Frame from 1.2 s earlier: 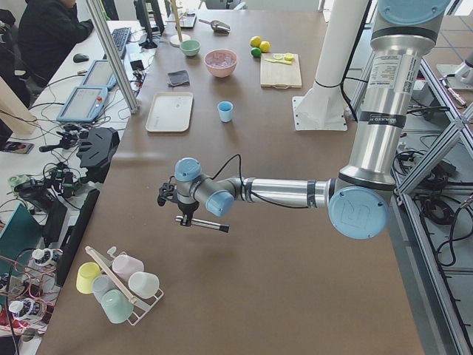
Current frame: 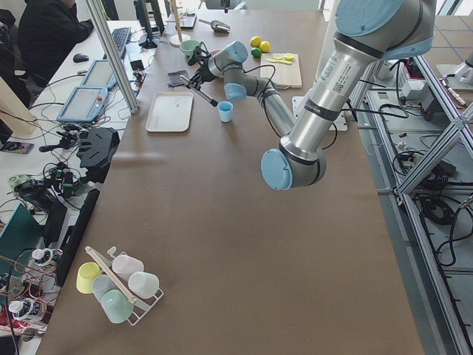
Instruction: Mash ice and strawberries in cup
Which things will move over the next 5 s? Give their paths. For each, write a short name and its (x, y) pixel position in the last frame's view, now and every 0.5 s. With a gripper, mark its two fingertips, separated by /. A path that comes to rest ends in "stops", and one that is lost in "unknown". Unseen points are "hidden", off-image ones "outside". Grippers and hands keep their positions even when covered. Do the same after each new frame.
steel muddler with black tip: (199, 91) (203, 89) (207, 87) (211, 84) (216, 88) (217, 88) (217, 86) (216, 84) (216, 89) (217, 93) (196, 78)
robot's left gripper: (187, 88)/(189, 83) (185, 75)/(187, 70) (198, 77)/(200, 73) (203, 79)/(205, 75) (209, 82)/(211, 79) (211, 89)/(213, 85) (209, 74)/(212, 71) (209, 77)/(211, 74) (209, 82)/(211, 79) (209, 86)/(210, 83) (188, 71)/(191, 67)

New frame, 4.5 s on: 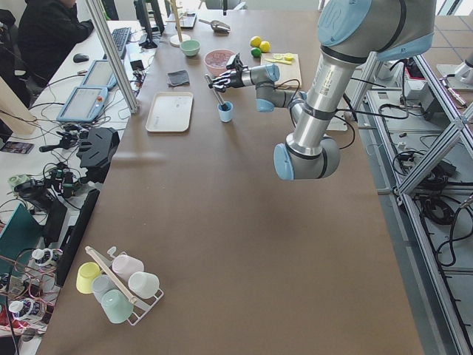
steel muddler with black tip: (217, 93) (196, 78) (195, 121) (196, 171) (199, 207) (205, 227) (208, 236) stops
robot's left gripper: (209, 86)/(210, 83) (188, 71)/(191, 67) (166, 97)/(168, 92) (169, 167)/(171, 161) (189, 221)/(190, 215) (193, 234)/(194, 227) (188, 232)/(191, 212) (171, 227)/(174, 204) (165, 202)/(167, 176) (175, 216)/(179, 191) (178, 227)/(182, 203)
robot's right gripper: (224, 14)/(222, 6) (223, 14)/(221, 6) (222, 13)/(219, 6) (220, 11)/(219, 4) (219, 8)/(217, 2) (218, 8)/(216, 1) (218, 8)/(216, 1) (219, 7)/outside (221, 9)/(219, 1) (220, 9)/(219, 2) (212, 3)/outside

